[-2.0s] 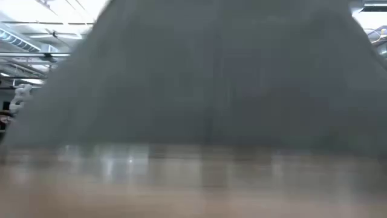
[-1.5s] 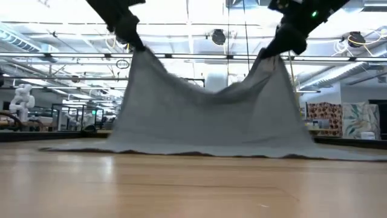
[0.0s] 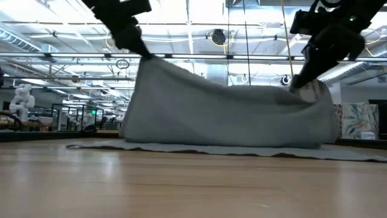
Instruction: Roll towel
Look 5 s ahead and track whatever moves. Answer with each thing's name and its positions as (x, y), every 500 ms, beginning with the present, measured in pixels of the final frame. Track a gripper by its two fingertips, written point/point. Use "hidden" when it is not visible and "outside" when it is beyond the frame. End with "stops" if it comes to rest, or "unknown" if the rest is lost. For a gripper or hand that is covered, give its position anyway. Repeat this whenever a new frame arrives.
grey towel: (227, 119) (231, 120) (229, 121) (227, 119) (224, 119) (222, 123) (223, 128) (225, 131) stops
robot's left gripper: (152, 55)/(152, 55) (157, 62)/(157, 62) (145, 72)/(145, 72) (149, 72)/(149, 72) (148, 71)/(148, 71) (140, 80)/(140, 81) (130, 95)/(130, 95) (127, 96)/(127, 96) (119, 98)/(119, 98) (114, 99)/(114, 99) (113, 99)/(113, 99)
robot's right gripper: (294, 90)/(294, 90) (292, 84)/(292, 84) (288, 81)/(288, 81) (295, 86)/(295, 86) (290, 77)/(290, 77) (294, 90)/(294, 90) (299, 93)/(299, 93) (312, 92)/(312, 92) (320, 90)/(320, 90) (321, 86)/(321, 86) (328, 85)/(328, 85)

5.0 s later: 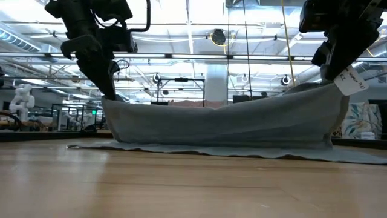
grey towel: (226, 131) (224, 144) (225, 146) (225, 146) (224, 146) (224, 146) (223, 146) (223, 146) (226, 146) (228, 147) (229, 147)
robot's left gripper: (113, 99)/(113, 99) (111, 96)/(110, 96) (106, 99)/(101, 97) (98, 115)/(96, 115) (79, 132)/(78, 132) (82, 118)/(82, 118) (90, 138)/(89, 138) (82, 143)/(82, 143) stops
robot's right gripper: (328, 85)/(328, 85) (345, 79)/(339, 85) (356, 96)/(346, 100) (353, 98)/(342, 102) (344, 96)/(334, 99) (342, 94)/(332, 98) (338, 141)/(337, 140) (336, 150)/(336, 150) (346, 154)/(346, 154) outside (373, 120)/(373, 120)

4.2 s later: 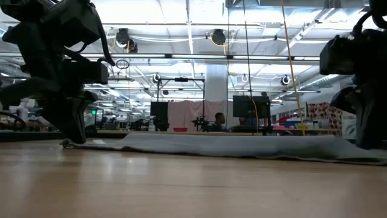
grey towel: (227, 147) (228, 147) (230, 147) (231, 148) (231, 148) (231, 148) (226, 148) (224, 148) (216, 149) stops
robot's left gripper: (81, 143)/(80, 143) (80, 144)/(80, 144) (84, 142)/(84, 142) (78, 143)/(77, 143) (124, 98)/(123, 98) (163, 120)/(162, 120) (144, 144)/(144, 144) (164, 119)/(164, 119) (149, 146)/(149, 146) (163, 114)/(163, 114) (148, 144)/(147, 144)
robot's right gripper: (363, 157)/(363, 157) outside (332, 120)/(332, 120) (341, 180)/(341, 180) (299, 97)/(299, 97) (261, 122)/(261, 122) (277, 152)/(277, 152) (252, 123)/(252, 123) (257, 157)/(257, 157) (245, 125)/(245, 125) (250, 151)/(250, 151)

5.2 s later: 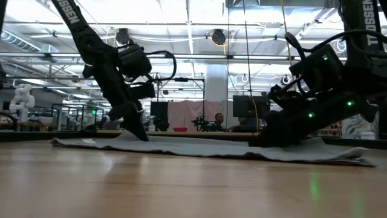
grey towel: (215, 148) (215, 148) (206, 147) (206, 147) (202, 148) (202, 148) (202, 148) (204, 148) (211, 148) stops
robot's left gripper: (147, 138)/(147, 139) (167, 130)/(167, 130) (154, 137)/(154, 137) (154, 126)/(154, 126) (126, 144)/(125, 145) (139, 129)/(139, 129) (140, 117)/(140, 117) (125, 151)/(125, 151) (133, 147)/(133, 148) (153, 111)/(153, 111) (137, 154)/(136, 154)
robot's right gripper: (249, 152)/(249, 152) (240, 135)/(240, 135) (257, 137)/(257, 137) (274, 154)/(274, 154) (267, 150)/(267, 150) (263, 145)/(263, 145) (251, 137)/(251, 137) (265, 153)/(265, 153) (289, 153)/(289, 153) (270, 147)/(270, 147) (284, 160)/(284, 160)

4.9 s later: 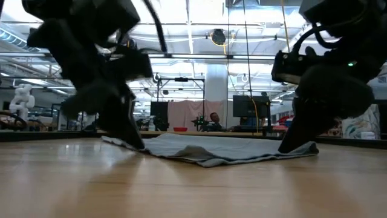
grey towel: (212, 148) (216, 150) (212, 152) (212, 152) (212, 152) (212, 152) (212, 152) (212, 152) (213, 152) (219, 151) (226, 149)
robot's left gripper: (140, 149)/(139, 150) (130, 148)/(130, 149) (124, 120)/(124, 120) (111, 81)/(99, 79) (102, 93)/(58, 103) (97, 131)/(48, 151) (111, 144)/(69, 169) (122, 151)/(91, 172) (113, 167)/(111, 169) (138, 133)/(138, 134) (162, 128)/(161, 128)
robot's right gripper: (280, 159)/(280, 159) (278, 174)/(278, 174) (248, 151)/(248, 151) (236, 117)/(236, 117) (234, 98)/(234, 98) (237, 97)/(237, 97) (237, 97)/(237, 97) (237, 97)/(237, 97) (240, 97)/(240, 97) (237, 110)/(237, 113) (173, 144)/(186, 129)

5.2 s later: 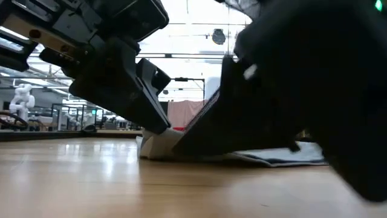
grey towel: (229, 149) (235, 149) (239, 148) (239, 147) (242, 144) (247, 138) (251, 135) (253, 138) (254, 140) (267, 142) (283, 144)
robot's left gripper: (163, 126)/(162, 126) (166, 121)/(166, 121) (142, 137)/(118, 135) (146, 113)/(129, 121) (132, 151)/(117, 165) (175, 139)/(166, 154) (196, 127)/(193, 137) (201, 138)/(201, 138) (202, 140)/(202, 141) (196, 128)/(188, 136) (109, 99)/(84, 121)
robot's right gripper: (175, 161)/(186, 143) (162, 151)/(168, 143) (163, 156)/(164, 156) (161, 153)/(161, 153) (179, 149)/(179, 149) (209, 113)/(210, 113) (209, 113)/(209, 113) (208, 119)/(210, 118) (201, 124)/(202, 121) (203, 130)/(203, 130) (303, 98)/(303, 98)

